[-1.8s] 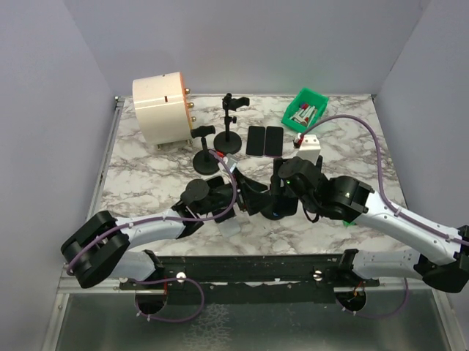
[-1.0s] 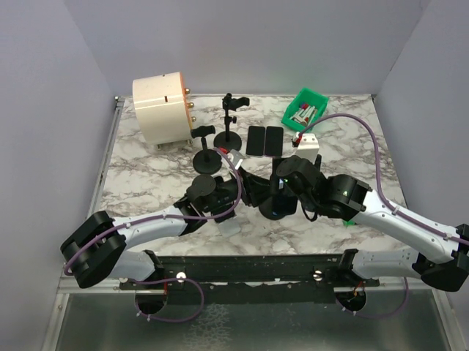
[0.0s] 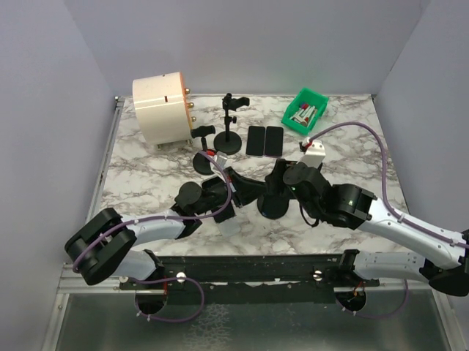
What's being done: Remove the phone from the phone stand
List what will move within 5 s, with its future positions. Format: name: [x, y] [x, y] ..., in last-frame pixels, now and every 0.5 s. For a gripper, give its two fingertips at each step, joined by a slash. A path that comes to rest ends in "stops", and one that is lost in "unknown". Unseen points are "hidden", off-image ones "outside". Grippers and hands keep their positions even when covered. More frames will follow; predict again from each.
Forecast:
black phone with dark blue edge: [277, 187] [278, 189] [280, 190] [281, 191] [281, 194] [277, 199] [282, 192] [283, 184] [276, 179] [272, 176] [272, 173]
robot's left gripper: [267, 183]/[268, 184] [266, 184]/[266, 185] [269, 184]/[269, 185] [269, 184]/[270, 185] [266, 177]/[267, 178] [265, 173]/[266, 173] [270, 177]/[274, 180] [259, 166]/[270, 179] [247, 159]/[260, 185] [260, 170]/[266, 188] [268, 180]/[270, 183]
robot's right gripper: [271, 176]/[295, 178] [271, 178]/[294, 180] [273, 179]/[295, 180] [272, 181]/[294, 180] [268, 188]/[288, 183] [266, 192]/[286, 186] [275, 176]/[294, 167] [279, 173]/[298, 162] [268, 165]/[289, 154] [260, 166]/[282, 157] [260, 162]/[283, 155]

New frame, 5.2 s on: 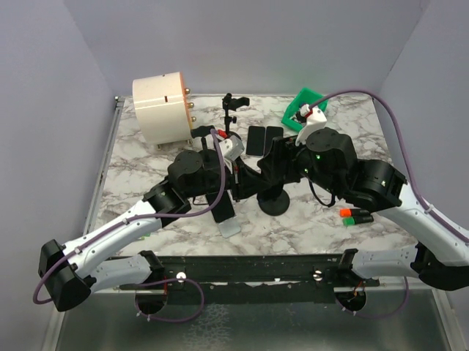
black phone with dark blue edge: [273, 173] [269, 172] [266, 171] [261, 171] [253, 173] [249, 174] [257, 155] [298, 122] [332, 127] [303, 149] [296, 152]
robot's left gripper: [269, 180]/[271, 183] [266, 173]/[269, 178] [271, 166]/[272, 167] [264, 168]/[265, 169] [256, 166]/[257, 167] [252, 168]/[253, 170] [240, 158]/[242, 183] [185, 148]/[205, 165] [174, 155]/[201, 166] [174, 159]/[201, 170] [178, 160]/[205, 170]
robot's right gripper: [260, 162]/[283, 156] [259, 159]/[283, 153] [257, 156]/[281, 153] [262, 160]/[285, 153] [264, 195]/[274, 176] [256, 197]/[258, 184] [252, 188]/[252, 186] [288, 127]/[291, 127] [325, 144]/[327, 145] [299, 158]/[300, 160] [295, 157]/[296, 158]

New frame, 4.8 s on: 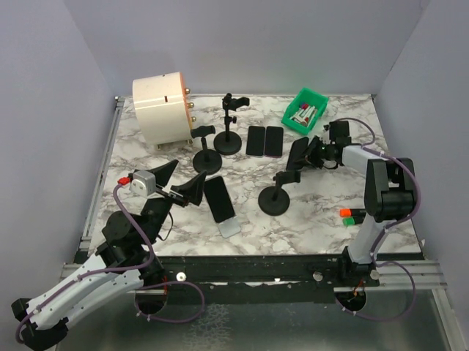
robot's left gripper: [178, 160]/[205, 170] [178, 160]/[205, 170] [180, 160]/[207, 171] [181, 160]/[208, 171] [182, 161]/[210, 171] [183, 161]/[211, 171] [190, 162]/[216, 175] [246, 165]/[265, 184] [268, 173]/[287, 188] [279, 174]/[293, 183] [282, 175]/[287, 179]
robot's right gripper: [295, 161]/[297, 163] [294, 153]/[295, 154] [292, 152]/[299, 158] [297, 154]/[307, 161] [301, 154]/[309, 159] [298, 152]/[305, 156] [305, 143]/[314, 149] [332, 138]/[341, 145] [332, 156]/[341, 163] [329, 153]/[338, 160] [331, 145]/[339, 151]

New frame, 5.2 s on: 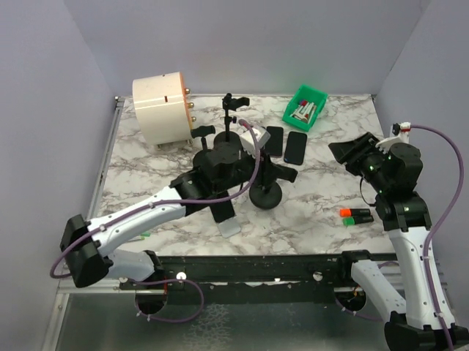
black round-base clamp stand: [270, 186] [213, 162] [191, 168] [169, 174] [185, 177] stops
robot's left gripper: [277, 164]/[283, 168] [212, 121]/[219, 125] [181, 137]/[189, 138] [161, 140]/[168, 139] [168, 145]/[174, 143] [167, 146]/[178, 144] [146, 148]/[175, 142] [133, 161]/[162, 154] stops
robot's right gripper: [331, 144]/[339, 150] [327, 146]/[334, 152] [322, 146]/[328, 151] [319, 148]/[326, 152] [311, 152]/[318, 155] [250, 176]/[266, 169] [228, 195]/[252, 181] [217, 201]/[241, 187] [206, 199]/[231, 186] [207, 201]/[231, 188] [205, 202]/[228, 191]

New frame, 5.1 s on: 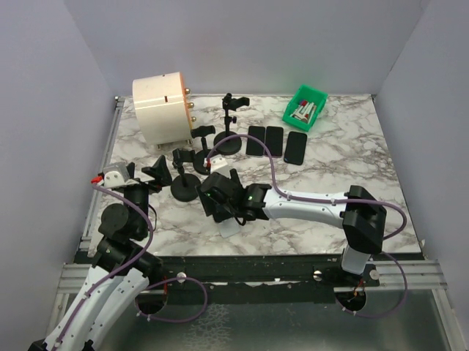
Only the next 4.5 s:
black phone with silver edge: [218, 198] [218, 194] [232, 184] [245, 174] [258, 165] [263, 161] [262, 161] [263, 160] [261, 158] [246, 152]
robot's left gripper: [134, 161]/[162, 155] [134, 161]/[163, 155] [134, 161]/[162, 155] [141, 160]/[169, 157] [182, 158]/[204, 176] [226, 166]/[237, 189] [247, 167]/[257, 186] [254, 174]/[255, 176] [250, 170]/[252, 172] [239, 166]/[240, 168]
robot's right gripper: [206, 202]/[228, 192] [206, 198]/[227, 188] [206, 197]/[227, 187] [211, 192]/[233, 182] [243, 166]/[266, 157] [248, 160]/[272, 153] [245, 162]/[269, 155] [244, 162]/[268, 155] [239, 163]/[266, 153] [257, 189]/[273, 166]

